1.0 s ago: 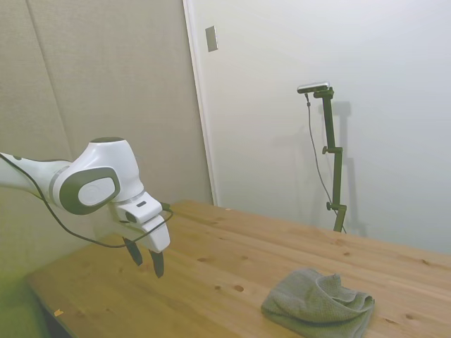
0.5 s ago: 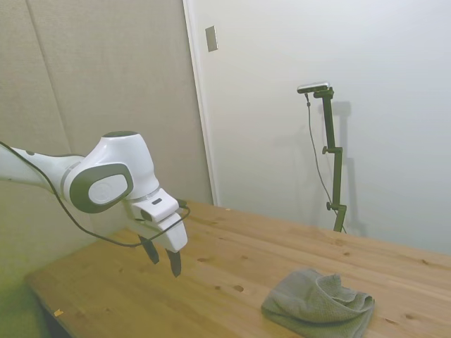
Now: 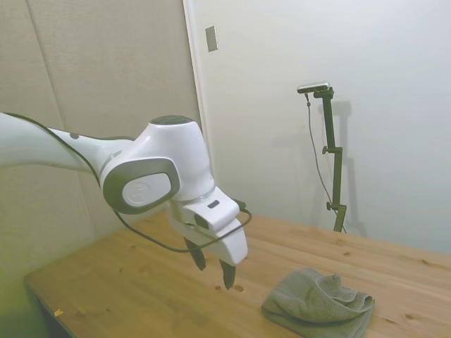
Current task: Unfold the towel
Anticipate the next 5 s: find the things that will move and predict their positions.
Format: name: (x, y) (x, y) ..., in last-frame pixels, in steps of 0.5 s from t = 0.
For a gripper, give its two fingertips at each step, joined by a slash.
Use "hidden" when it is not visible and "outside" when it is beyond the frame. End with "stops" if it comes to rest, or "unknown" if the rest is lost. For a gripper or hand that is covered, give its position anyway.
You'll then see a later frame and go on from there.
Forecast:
gripper: (229, 284)/(205, 267) (278, 305)/(246, 282) outside/(313, 314) (391, 326)/(345, 304) (352, 312)/(312, 288) (349, 315)/(312, 290) (340, 317)/(305, 294) (340, 322)/(305, 299) (334, 319)/(311, 304) (327, 314)/(319, 309) (320, 302)/(320, 302)

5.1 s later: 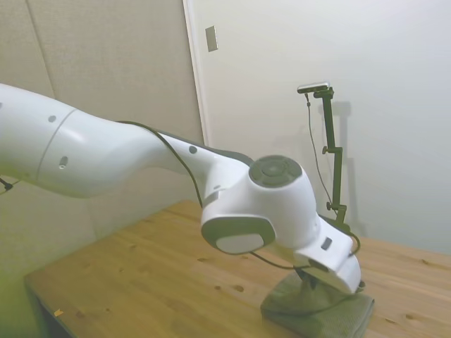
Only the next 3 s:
gray-green towel: (319, 303) (306, 292) (290, 287) (278, 288) (269, 291) stops
gripper: (315, 288)/(315, 288) (271, 251)/(271, 251) (239, 243)/(239, 243) (219, 252)/(219, 252) (212, 257)/(212, 257) (205, 255)/(197, 253) (180, 247)/(159, 243)

